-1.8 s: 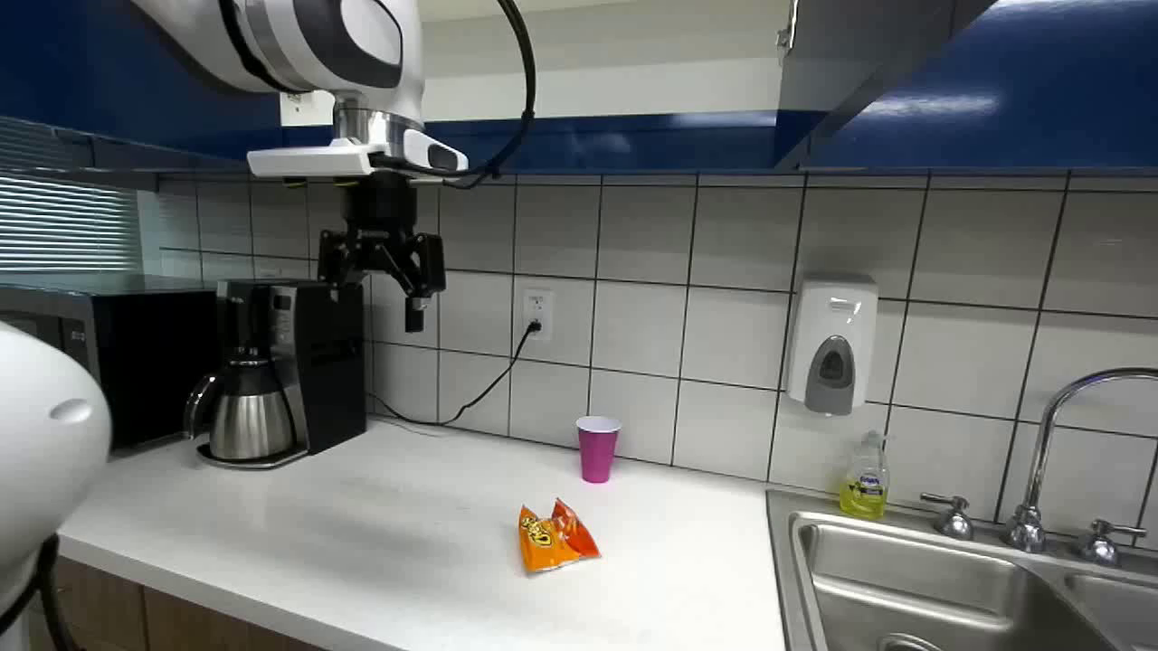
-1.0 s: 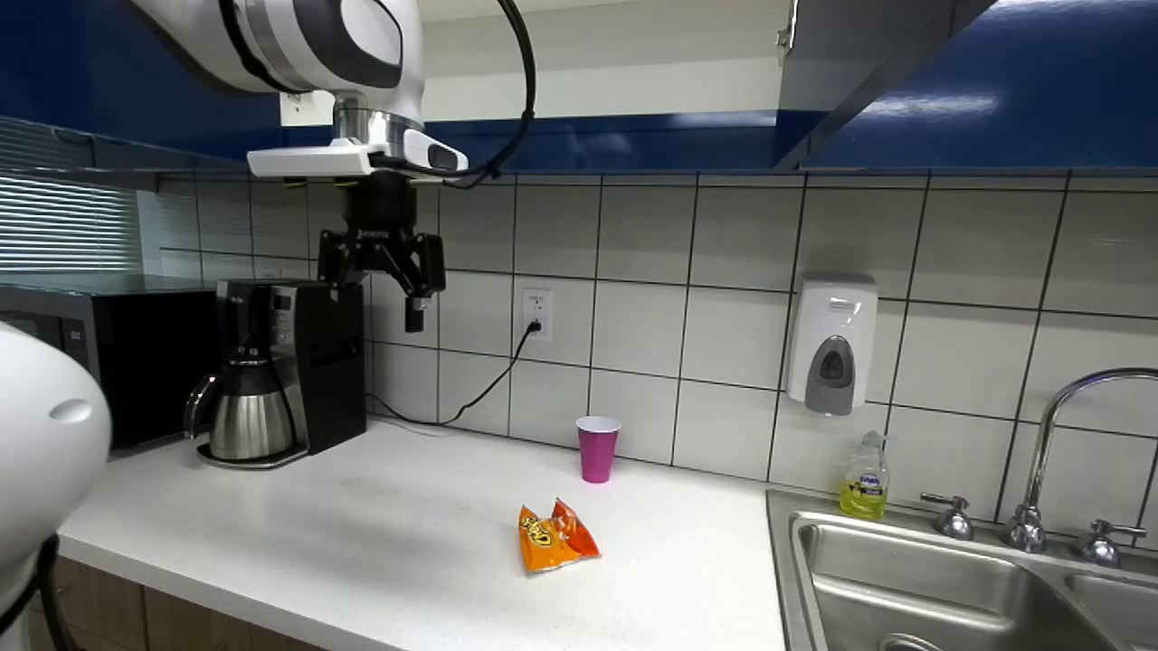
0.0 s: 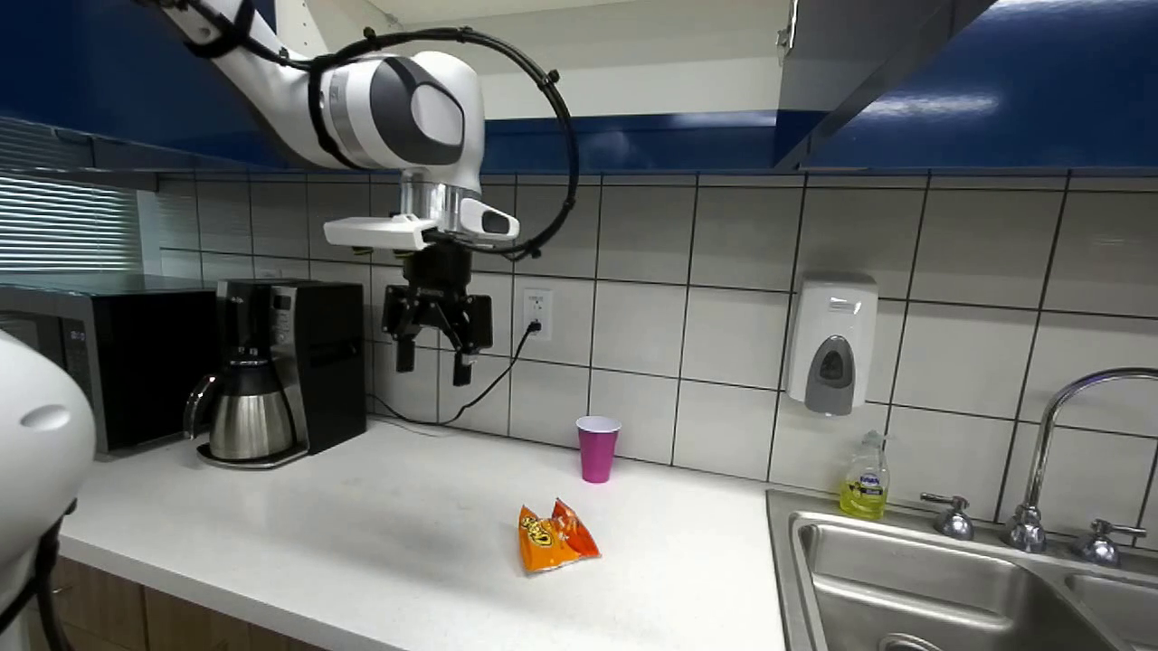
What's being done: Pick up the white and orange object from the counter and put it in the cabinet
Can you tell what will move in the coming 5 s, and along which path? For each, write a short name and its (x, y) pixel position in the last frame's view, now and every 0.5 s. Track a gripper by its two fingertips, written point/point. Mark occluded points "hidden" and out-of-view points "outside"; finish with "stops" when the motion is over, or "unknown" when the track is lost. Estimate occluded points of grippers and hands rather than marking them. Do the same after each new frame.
gripper: (463, 384)/(408, 373) (494, 430)/(444, 414) (512, 462)/(470, 441) (532, 483)/(496, 460) (548, 498)/(516, 474) (556, 516)/(528, 492) (561, 527)/(535, 503) (564, 534)/(540, 509) (567, 535)/(544, 510) (568, 537)/(545, 513) (563, 539)/(548, 523)

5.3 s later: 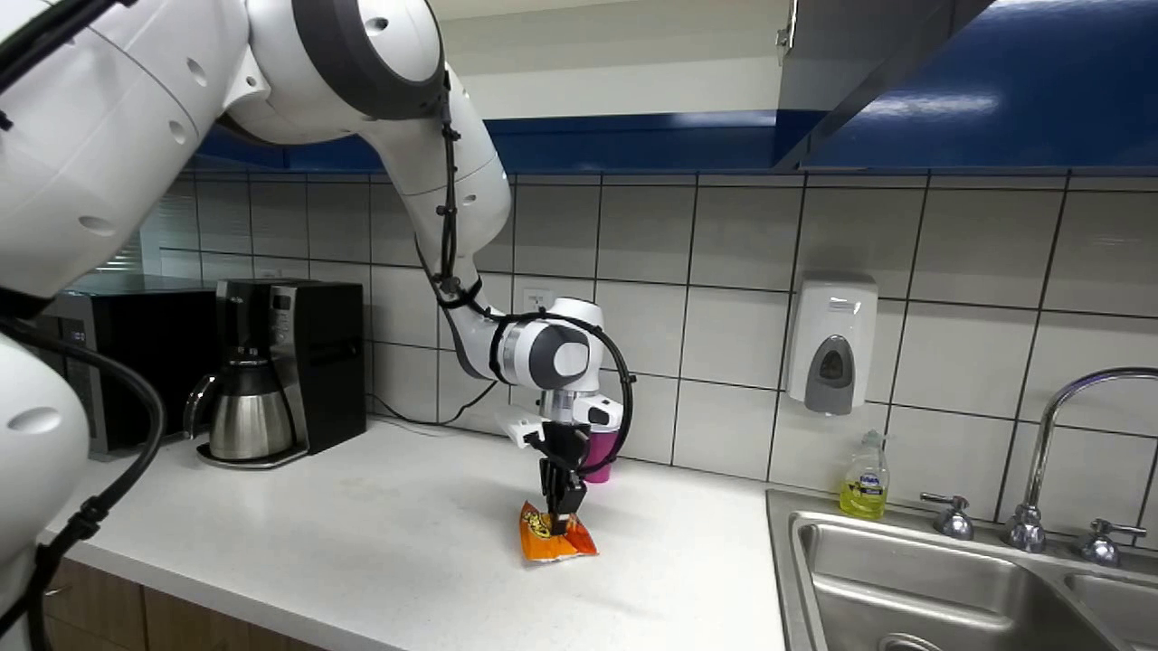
orange and white snack bag: (555, 533) (554, 530) (546, 524) (528, 506) (496, 494) (462, 485) (442, 449) (437, 367) (432, 246) (438, 125) (447, 64)
gripper: (559, 535)/(554, 529) (556, 527)/(556, 526) (547, 520)/(547, 519) (531, 499)/(530, 498) (498, 487)/(497, 487) (463, 480)/(462, 480) (442, 452)/(441, 452) (438, 361)/(437, 361) (436, 232)/(435, 232) (438, 107)/(437, 108) (448, 50)/(447, 50)

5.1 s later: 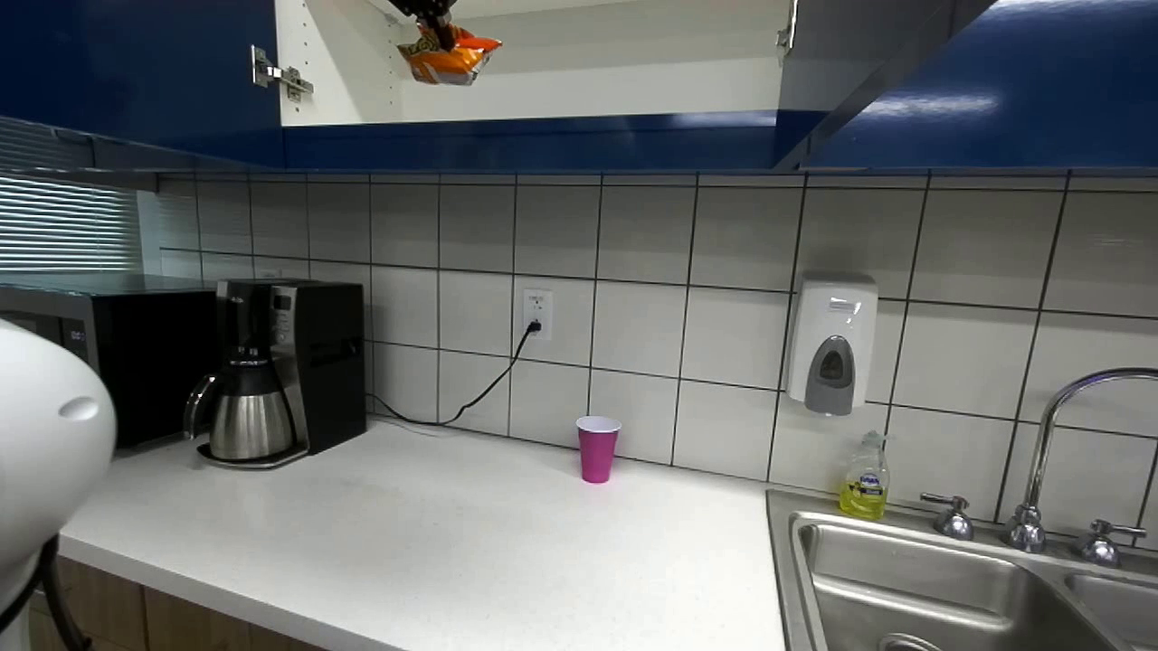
orange and white snack bag: (449, 56) (477, 53) (505, 65) (522, 96) (522, 113) stops
gripper: (450, 47)/(449, 47) (474, 35)/(473, 36) (508, 58)/(507, 58) (525, 94)/(525, 94) (531, 111)/(527, 111) (543, 104)/(514, 109) (547, 89)/(504, 97) (540, 76)/(496, 84) (526, 67)/(480, 75) (501, 63)/(451, 70) (460, 83)/(404, 94)

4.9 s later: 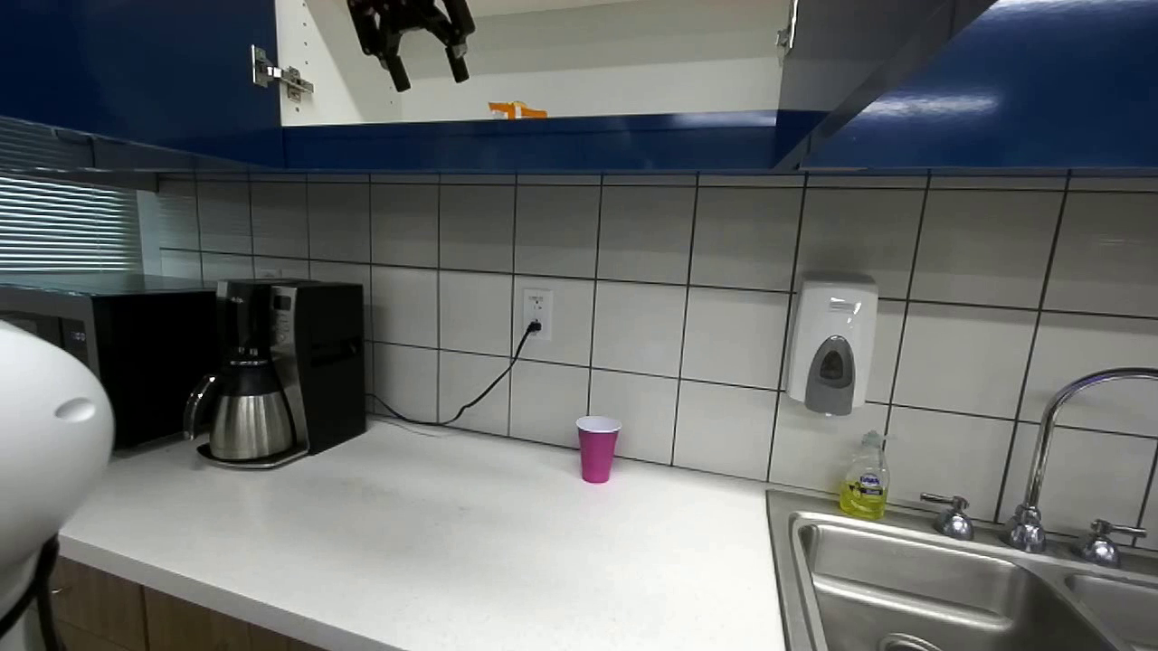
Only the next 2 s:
gripper: (466, 79)/(410, 89) (441, 127)/(379, 137) (432, 199)/(368, 207) (421, 264)/(356, 265) (414, 308)/(348, 307)

